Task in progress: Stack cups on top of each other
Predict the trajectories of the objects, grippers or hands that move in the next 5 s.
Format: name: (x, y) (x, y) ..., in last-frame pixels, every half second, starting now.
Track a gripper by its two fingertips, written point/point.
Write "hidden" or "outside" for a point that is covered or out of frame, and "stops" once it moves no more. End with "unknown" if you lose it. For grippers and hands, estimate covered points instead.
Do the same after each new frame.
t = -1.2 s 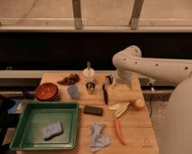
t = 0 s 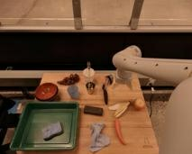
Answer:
small metal cup: (90, 88) (90, 88) (90, 88) (90, 88) (90, 88) (90, 88) (90, 88) (90, 88) (90, 88) (90, 87) (89, 82)
robot's right gripper: (115, 87)/(133, 88) (115, 87)/(133, 88) (114, 86)/(131, 87) (99, 85)/(115, 83) (96, 84)/(112, 82) (90, 82)/(106, 80) (89, 84)/(104, 82) (90, 85)/(105, 84) (93, 86)/(100, 86) (96, 86)/(97, 86) (96, 81)/(97, 80)

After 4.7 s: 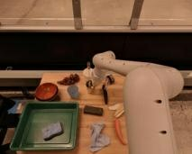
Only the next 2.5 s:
small metal cup: (90, 86) (89, 80) (80, 79) (70, 82) (69, 84) (71, 84)
robot's right gripper: (96, 84)/(97, 84) (95, 78)/(96, 78) (87, 77)/(88, 77) (75, 81)/(78, 80) (70, 86)/(82, 81) (71, 86)/(85, 80)

